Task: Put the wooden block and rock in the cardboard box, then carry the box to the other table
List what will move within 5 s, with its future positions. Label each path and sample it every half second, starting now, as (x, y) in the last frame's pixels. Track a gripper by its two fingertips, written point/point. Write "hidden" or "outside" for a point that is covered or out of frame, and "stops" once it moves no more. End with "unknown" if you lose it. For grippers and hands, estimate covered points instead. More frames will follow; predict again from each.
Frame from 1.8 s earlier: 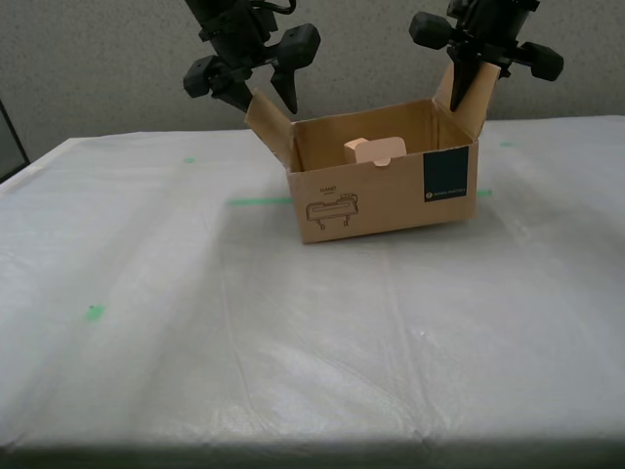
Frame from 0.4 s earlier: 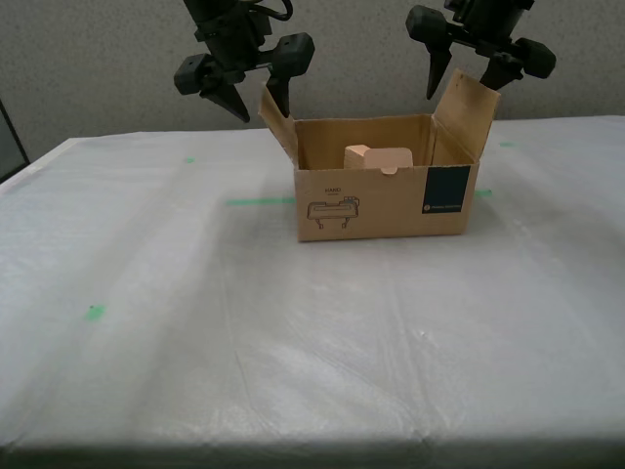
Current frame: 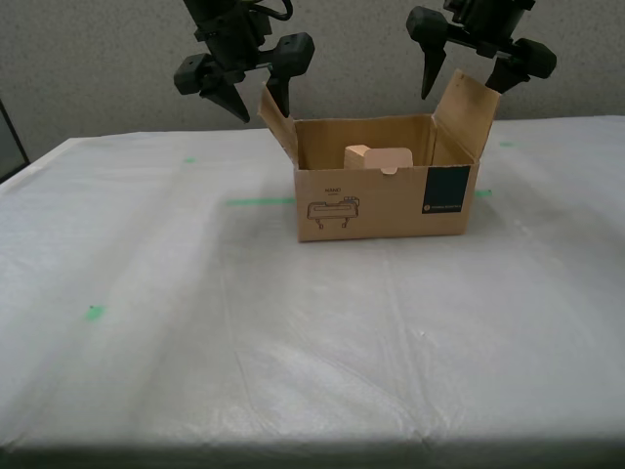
left gripper: (248, 121)/(287, 117) (248, 121)/(287, 117) (248, 121)/(287, 117) (247, 114)/(286, 109) (240, 88)/(282, 80) (223, 39)/(268, 27) outside outside (113, 50)/(170, 42) (120, 88)/(175, 81) (119, 113)/(173, 106)
right gripper: (423, 99)/(477, 107) (422, 99)/(479, 107) (423, 99)/(478, 107) (422, 93)/(479, 102) (428, 67)/(485, 78) (447, 5)/(508, 25) outside outside outside (576, 31)/(623, 41) (580, 58)/(623, 68)

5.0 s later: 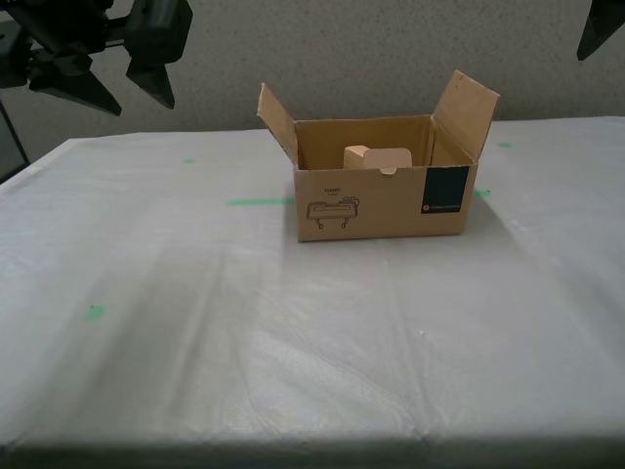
left gripper: (119, 114)/(173, 107) (110, 99)/(163, 89) (109, 102)/(161, 92) stops

